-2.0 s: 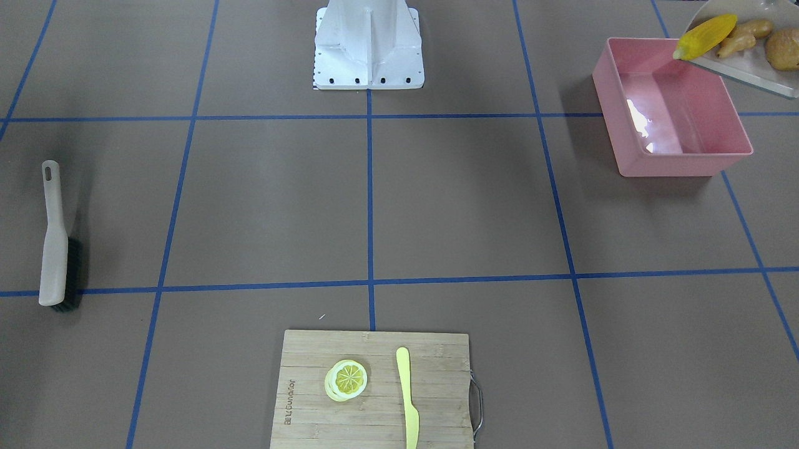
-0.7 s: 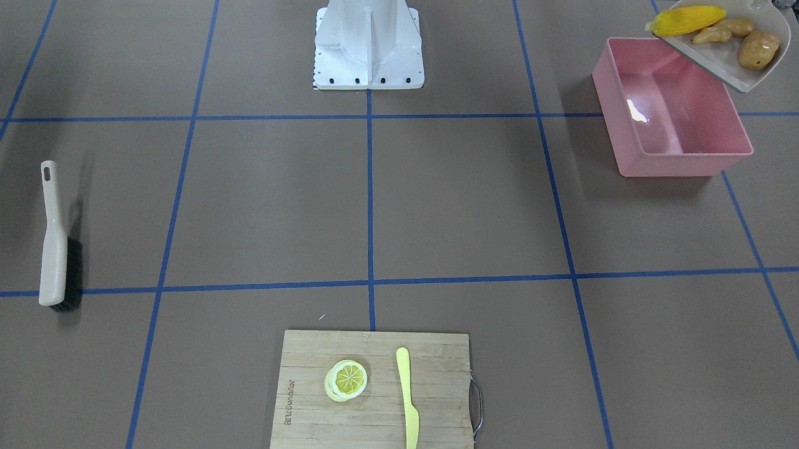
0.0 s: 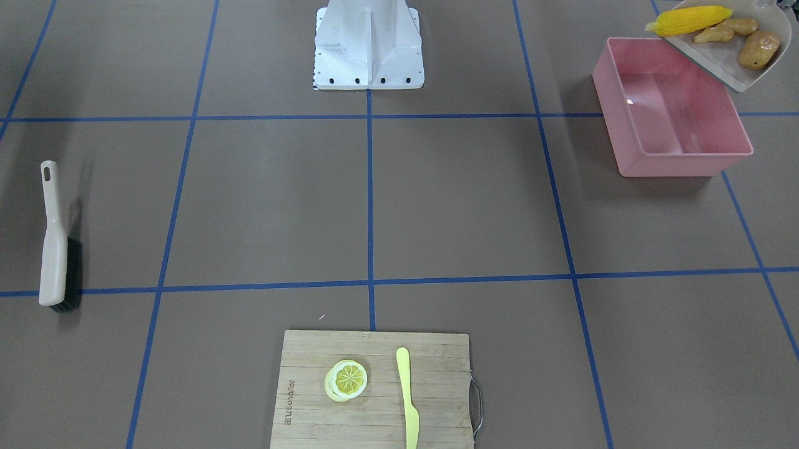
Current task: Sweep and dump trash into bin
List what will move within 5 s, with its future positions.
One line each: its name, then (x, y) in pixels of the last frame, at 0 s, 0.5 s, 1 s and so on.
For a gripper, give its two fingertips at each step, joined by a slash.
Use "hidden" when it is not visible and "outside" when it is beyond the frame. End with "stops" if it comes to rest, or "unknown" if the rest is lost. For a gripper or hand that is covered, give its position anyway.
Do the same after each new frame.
white dustpan: (734, 37) (740, 40) (743, 40) (745, 40) (747, 39) (747, 37) (747, 34) (745, 30) (745, 26) (753, 21) (769, 41)
yellow corn cob: (690, 20) (696, 23) (700, 23) (703, 22) (698, 34) (675, 71) (653, 108) (646, 118) stops
tan ginger root: (725, 30) (732, 31) (726, 35) (719, 39) (705, 49) (678, 67) (650, 85) stops
brown potato: (758, 50) (764, 51) (755, 59) (744, 68) (724, 83) (686, 110) (648, 137) (642, 143) stops
robot's left gripper: (781, 4)/outside (790, 3)/outside outside outside outside outside outside outside outside outside outside

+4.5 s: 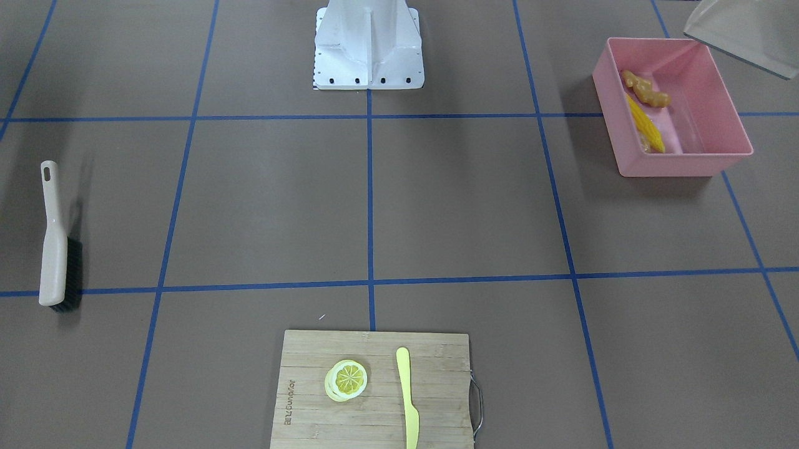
white dustpan: (753, 21) (769, 40) (785, 60) (781, 92) (753, 139) (726, 186) (667, 187) (590, 190) (516, 194) (492, 202) (469, 209)
robot's left gripper: outside outside outside outside outside (773, 132)/(755, 123) (706, 147)/(691, 135) (635, 161)/(625, 148) (588, 188)/(581, 173) (562, 208)/(558, 193) (527, 219)/(525, 204)

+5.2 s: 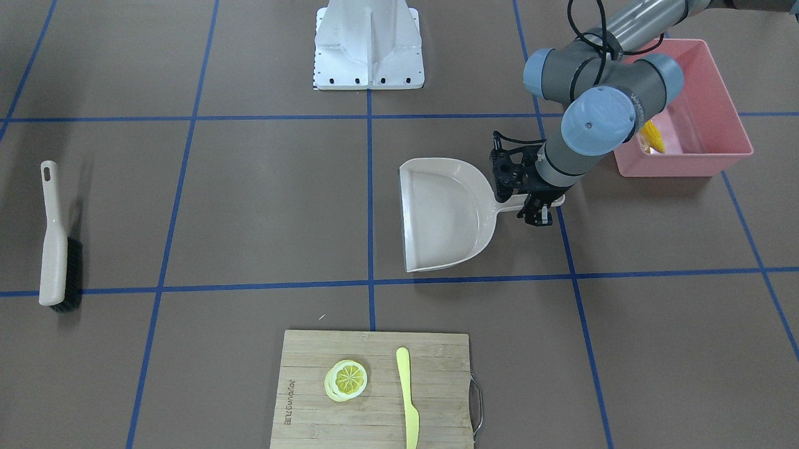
robot's left gripper: (520, 217)/(517, 203) (514, 215)/(512, 200) (514, 217)/(512, 199) (518, 225)/(513, 185) (561, 235)/(548, 192) (677, 250)/(634, 209) (767, 232)/(705, 217) outside/(786, 189) outside outside outside

